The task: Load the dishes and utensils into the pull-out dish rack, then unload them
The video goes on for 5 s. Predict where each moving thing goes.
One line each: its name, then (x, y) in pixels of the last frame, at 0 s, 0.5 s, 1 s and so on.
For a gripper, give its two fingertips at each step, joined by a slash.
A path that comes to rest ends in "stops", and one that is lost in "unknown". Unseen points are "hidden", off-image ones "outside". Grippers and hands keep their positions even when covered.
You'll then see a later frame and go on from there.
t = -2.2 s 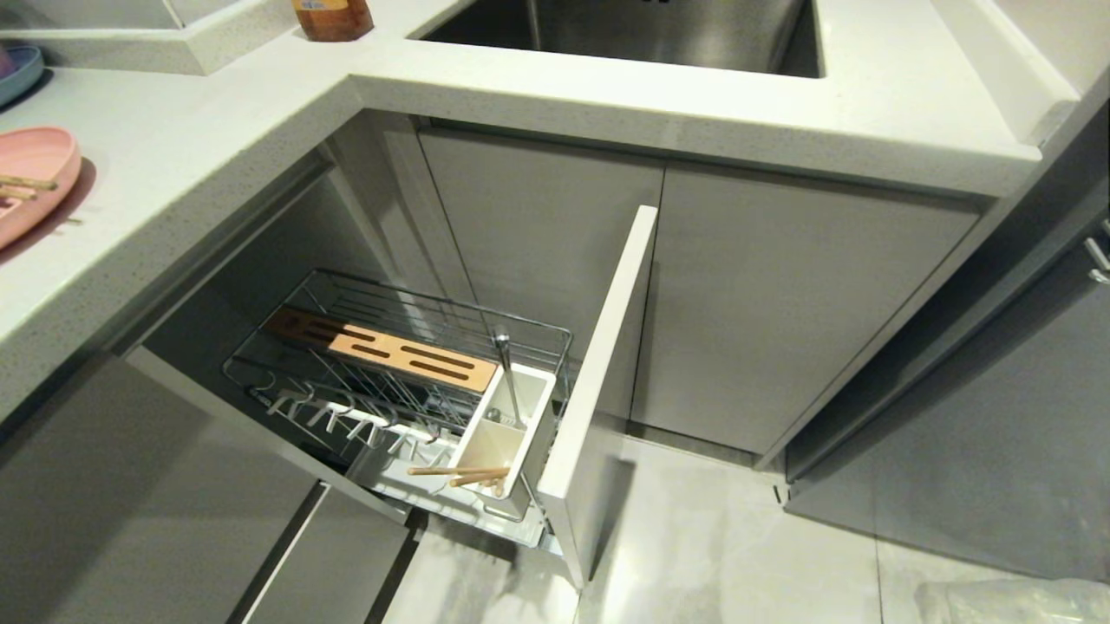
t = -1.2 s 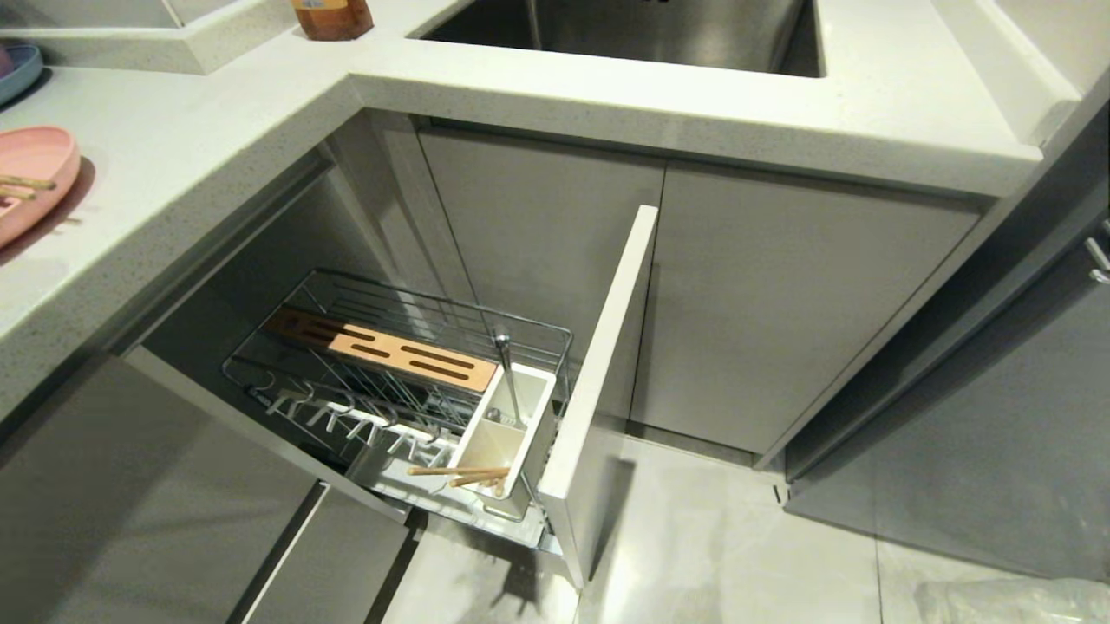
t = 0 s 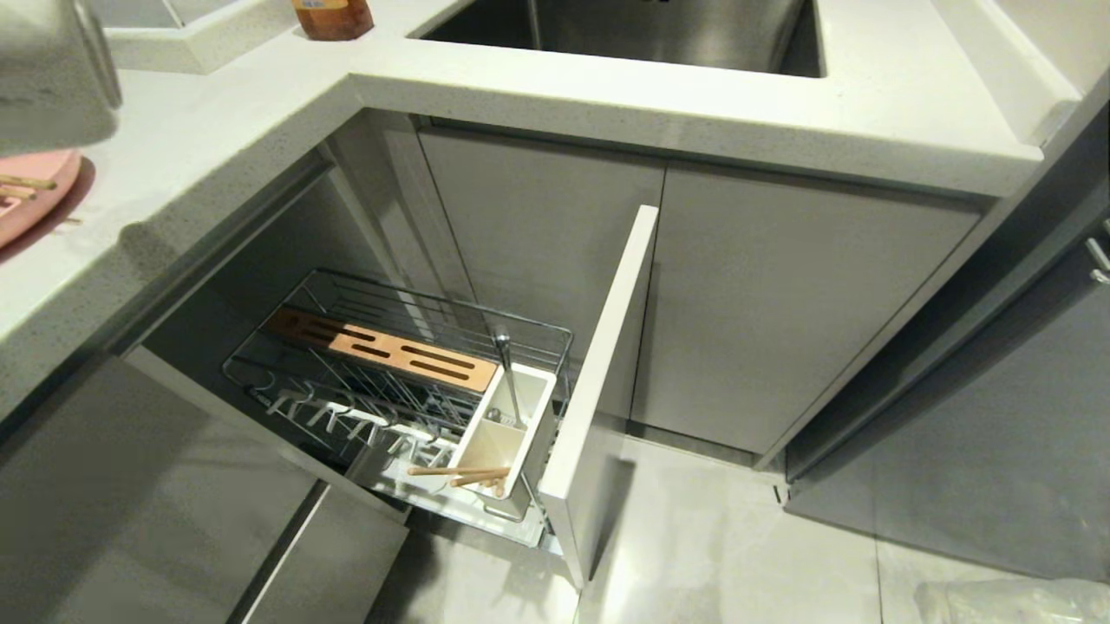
white bowl: (31, 49) (222, 152) (362, 235) (411, 265) (429, 291) (437, 304) stops
robot's left gripper: outside (220, 61)/(220, 53) (359, 164)/(360, 159) (396, 205)/(398, 201) (416, 245)/(418, 242) (430, 258)/(431, 255) (435, 265)/(436, 262) (436, 267)/(437, 264) (436, 264)/(436, 261) (433, 270)/(434, 268) (432, 280)/(433, 277)

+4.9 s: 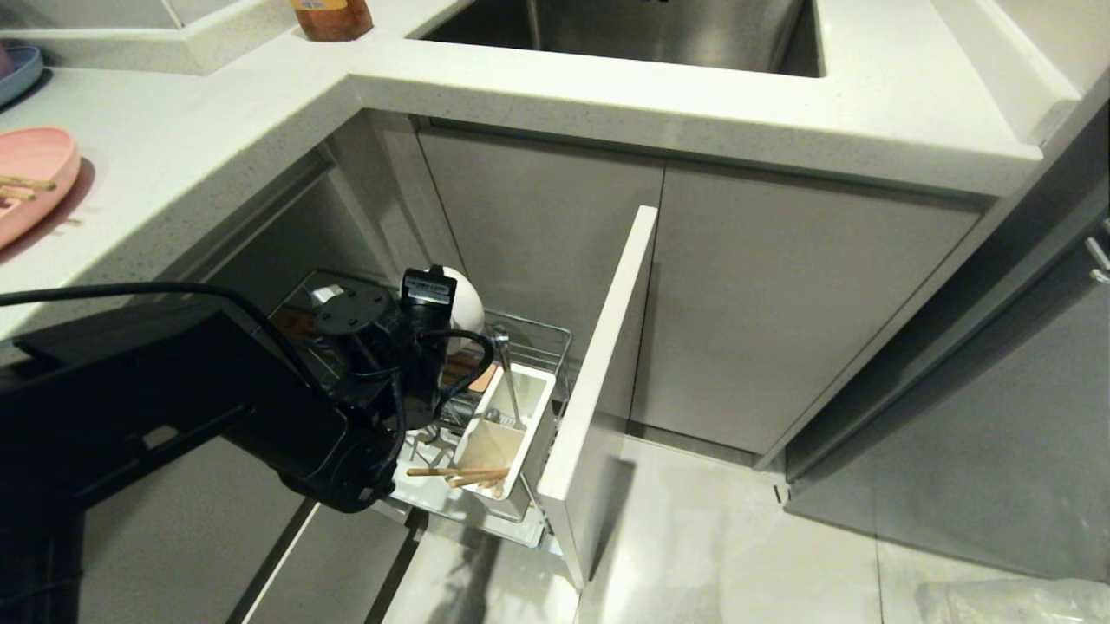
robot's left gripper: (432, 276)/(433, 274) (430, 277)/(430, 274) (426, 270)/(426, 267) (425, 268)/(425, 266) (427, 283)/(427, 280) (428, 293)/(428, 291) (420, 276)/(419, 273) (416, 260)/(416, 257) (417, 270)/(416, 267) (420, 284)/(420, 281) (422, 286)/(422, 283)

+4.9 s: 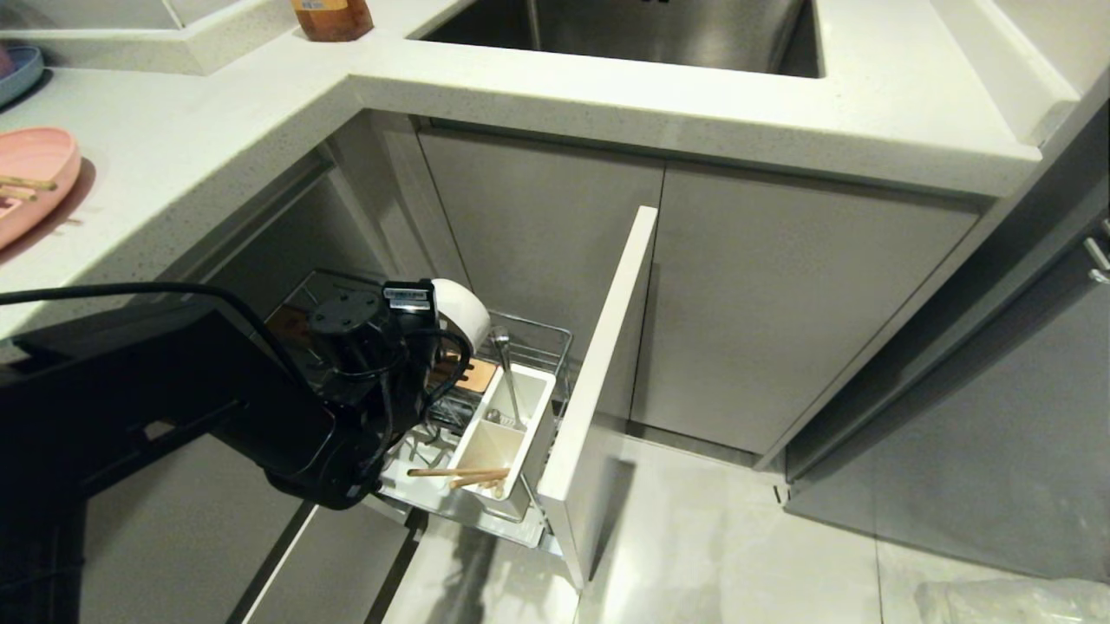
robot's left gripper: (422, 286)/(422, 283) (424, 300)/(421, 270) (415, 306)/(410, 251) (396, 300)/(393, 240) (387, 280)/(388, 279) (339, 215)/(339, 214) (177, 109)/(179, 107) outside outside outside outside

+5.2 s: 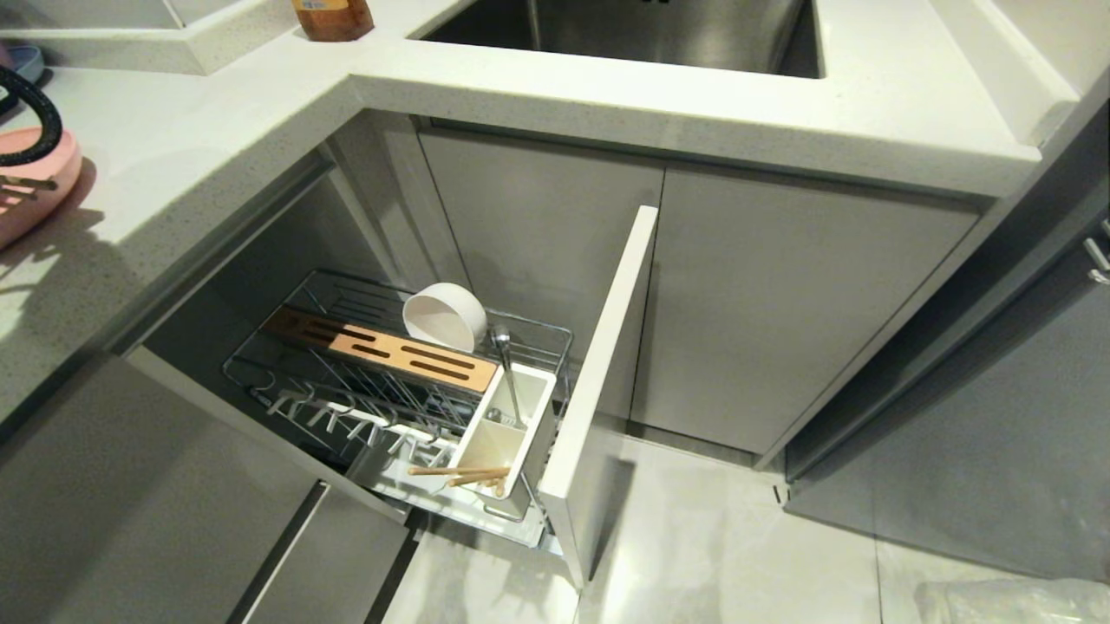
wooden chopstick: (3, 179) (3, 179) (3, 179) (3, 179) hidden hidden hidden hidden hidden hidden (73, 42)
robot's left gripper: outside outside outside outside/(28, 140) outside/(47, 147) outside/(53, 152) outside/(0, 181) outside outside outside (42, 49)/(42, 27)

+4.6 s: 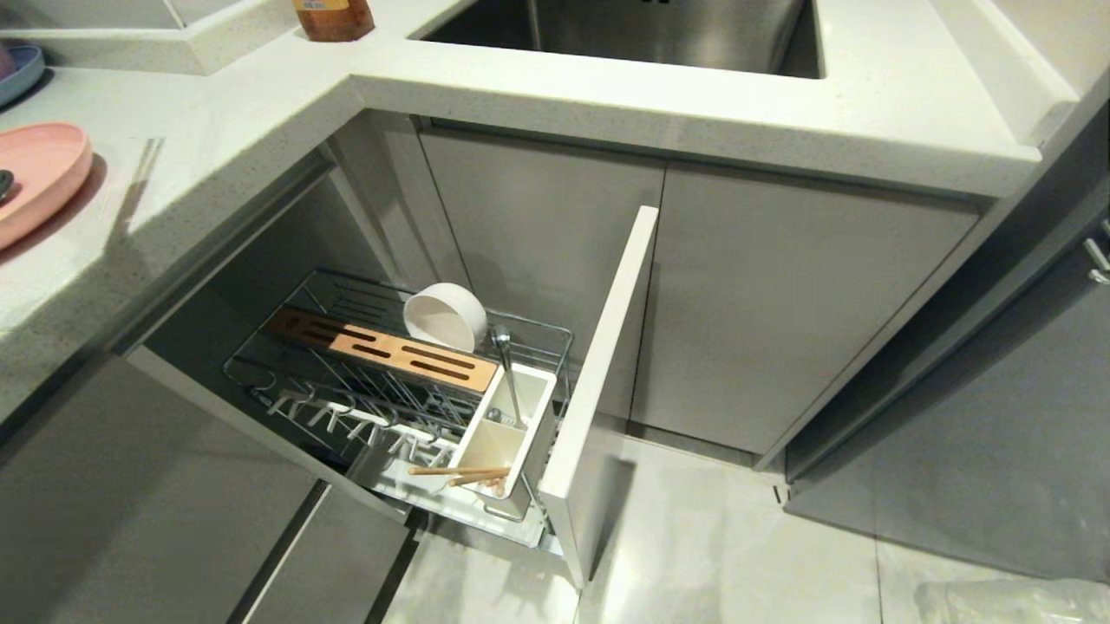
wooden chopstick: hidden (83, 64) (224, 377) (242, 508) (332, 502) (383, 478) (411, 464) (433, 458) (451, 460) (459, 467) (461, 469)
robot's left gripper: outside (88, 109)/(89, 89) (233, 405)/(244, 397) (251, 526)/(267, 520) (336, 521)/(352, 515) (386, 486)/(400, 479) (408, 479)/(420, 473) (429, 473)/(441, 467) (447, 470)/(458, 464) (461, 468)/(470, 462) (466, 471)/(475, 465)

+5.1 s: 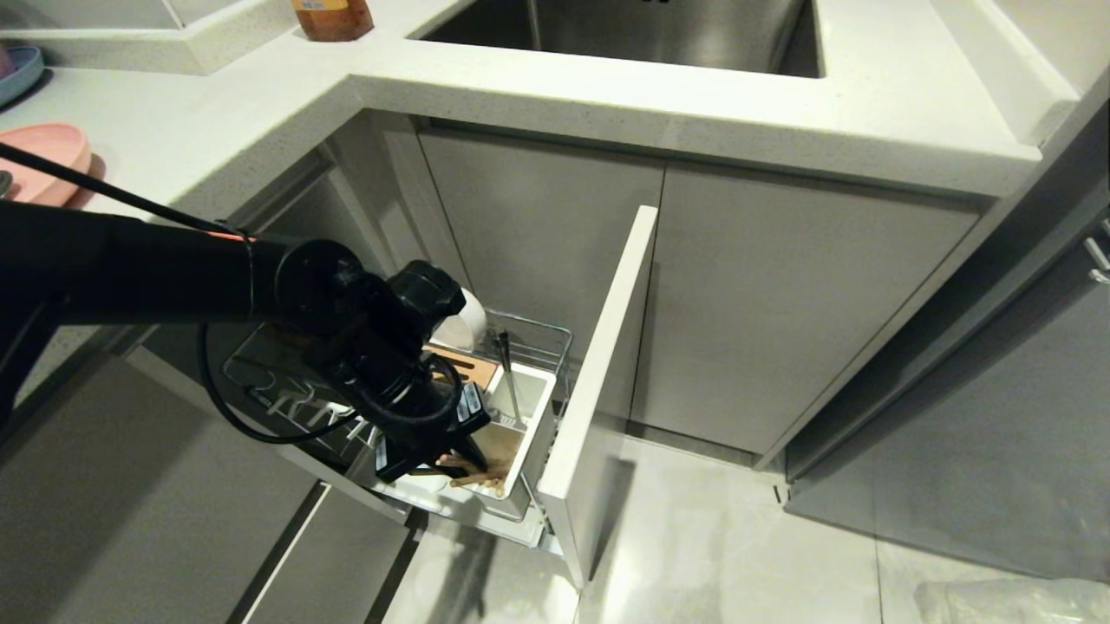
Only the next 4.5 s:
wooden chopstick: (461, 470) (454, 466) (446, 462) (440, 459) (440, 459) (439, 459) (439, 459) (439, 459) (449, 463) (468, 469)
robot's left gripper: (467, 471)/(476, 465) (464, 473)/(479, 464) (441, 483)/(498, 448) (417, 479)/(494, 431) (393, 462)/(480, 405) (387, 432)/(436, 401) (460, 382)/(462, 381) (517, 370)/(518, 369) (549, 370)/(551, 369) (585, 369)/(587, 368)

